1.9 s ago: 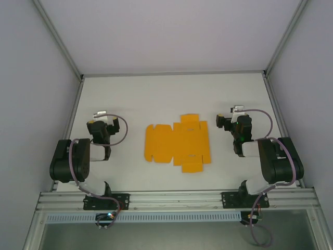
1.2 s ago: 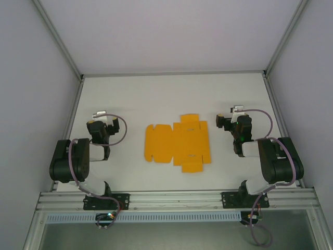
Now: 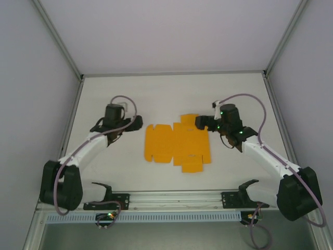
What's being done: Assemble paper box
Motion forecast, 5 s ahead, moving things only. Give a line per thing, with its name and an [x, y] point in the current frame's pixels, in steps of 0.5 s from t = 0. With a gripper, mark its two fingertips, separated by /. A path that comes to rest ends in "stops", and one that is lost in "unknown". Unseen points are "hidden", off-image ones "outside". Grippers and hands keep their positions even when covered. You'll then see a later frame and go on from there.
orange paper box: [178, 143] [178, 143] [177, 140] [176, 126] [179, 105] [179, 102] [175, 111] [170, 125] [167, 131] [166, 133] [165, 132]
robot's left gripper: [122, 121]/[139, 118] [138, 136]/[153, 132] [152, 136]/[158, 134] [156, 122]/[156, 122] [154, 104]/[154, 104] [152, 106]/[152, 106] [131, 115]/[145, 111] [118, 127]/[136, 122] [123, 118]/[139, 113] [141, 105]/[154, 100] [151, 108]/[160, 105]
robot's right gripper: [197, 118]/[213, 117] [189, 139]/[201, 140] [187, 136]/[200, 138] [192, 128]/[206, 130] [210, 115]/[220, 116] [209, 112]/[211, 111] [202, 114]/[202, 114] [193, 116]/[193, 116] [182, 115]/[182, 115] [177, 112]/[177, 112] [178, 110]/[178, 110]

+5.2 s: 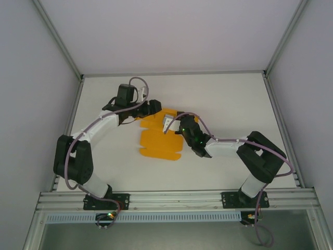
orange paper box: [165, 132] [165, 132] [165, 134] [163, 128] [164, 131] [164, 131] [164, 130] [165, 127] [164, 126] [162, 125] [161, 125]
robot's left gripper: [155, 109]/[163, 106] [162, 107]/[162, 106] [148, 111]/[161, 106] [121, 127]/[133, 118] [137, 117]/[144, 113] [140, 118]/[145, 114] [143, 118]/[146, 113] [152, 120]/[155, 118] [157, 118]/[160, 117] [143, 119]/[153, 118] [138, 115]/[150, 115]
robot's right gripper: [177, 112]/[177, 112] [177, 113]/[177, 113] [178, 114]/[178, 114] [186, 111]/[186, 111] [187, 114]/[187, 114] [188, 113]/[188, 113] [189, 113]/[189, 113] [190, 112]/[190, 112] [186, 114]/[186, 114] stops

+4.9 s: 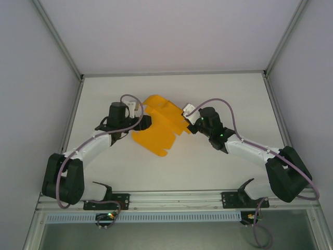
orange paper box: [161, 125] [160, 124] [163, 128] [165, 131] [164, 132] [167, 134] [167, 134] [168, 135] [170, 135] [172, 135] [173, 135]
robot's left gripper: [140, 118]/[151, 118] [143, 109]/[148, 109] [152, 111]/[153, 111] [159, 119]/[162, 120] [160, 119]/[171, 122] [138, 114]/[152, 115] [116, 120]/[131, 113] [129, 120]/[140, 115] [144, 126]/[153, 126] [144, 125]/[154, 126] [152, 124]/[161, 127]
robot's right gripper: [186, 114]/[186, 114] [185, 113]/[185, 113] [185, 113]/[185, 113] [184, 116]/[184, 116] [184, 116]/[184, 116] [181, 115]/[181, 115] [175, 117]/[175, 117] [174, 117]/[174, 117] [176, 118]/[176, 118] [177, 117]/[177, 117] [180, 119]/[180, 119]

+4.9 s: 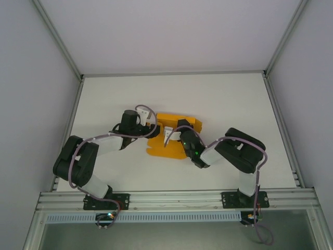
orange paper box: [173, 135] [173, 136] [173, 137] [172, 137] [170, 138] [169, 139] [168, 138] [169, 137] [167, 137] [171, 142] [170, 142]
robot's left gripper: [151, 123]/[160, 126] [153, 123]/[161, 126] [159, 121]/[163, 122] [159, 118]/[160, 119] [159, 118]/[160, 118] [150, 118]/[160, 119] [151, 121]/[157, 122] [158, 121]/[158, 121] [159, 122]/[159, 122] [165, 124]/[166, 124] [165, 123]/[165, 123]
robot's right gripper: [180, 118]/[180, 118] [181, 120]/[181, 120] [180, 122]/[180, 122] [179, 123]/[179, 123] [178, 122]/[178, 122] [178, 123]/[178, 123] [178, 124]/[178, 124] [178, 124]/[178, 123] [180, 119]/[191, 108] [172, 110]/[184, 101] [165, 118]/[175, 111]

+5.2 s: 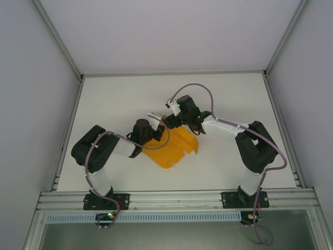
orange paper box: [169, 142] [169, 141] [166, 136] [164, 132] [163, 131] [162, 130] [162, 129] [162, 128] [161, 127] [162, 125] [161, 128]
robot's left gripper: [164, 122]/[165, 123] [164, 121]/[165, 121] [159, 119]/[159, 119] [153, 116]/[154, 116] [153, 115]/[154, 115] [152, 112]/[153, 112] [151, 113]/[152, 113] [151, 114]/[151, 114] [148, 112]/[149, 112] [150, 111]/[151, 111] [151, 112]/[152, 112]
robot's right gripper: [165, 120]/[175, 112] [164, 120]/[173, 113] [171, 122]/[186, 112] [186, 120]/[203, 113] [182, 129]/[196, 122] [181, 123]/[197, 116] [183, 120]/[199, 113] [175, 115]/[191, 108] [190, 126]/[207, 121] [185, 122]/[203, 117] [182, 122]/[198, 115]

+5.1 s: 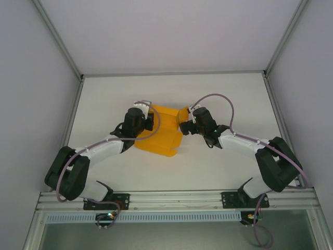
orange paper box: [160, 129] [161, 128] [158, 128] [159, 130] [157, 129] [152, 128] [152, 119] [152, 113] [153, 113] [155, 117] [158, 122]
robot's left gripper: [152, 112]/[153, 112] [152, 109]/[152, 109] [145, 111]/[146, 112] [149, 112]/[150, 112] [148, 112]/[149, 112] [143, 110]/[144, 110] [135, 105]/[136, 105] [135, 100]/[135, 99] [136, 98]/[137, 97] [141, 103]/[142, 103] [147, 106]/[147, 106]
robot's right gripper: [182, 123]/[199, 116] [182, 119]/[200, 114] [198, 127]/[216, 121] [194, 116]/[208, 111] [174, 122]/[183, 116] [169, 120]/[179, 114] [176, 123]/[187, 122] [169, 116]/[169, 116] [171, 114]/[173, 115] [193, 111]/[205, 109] [169, 120]/[177, 113]

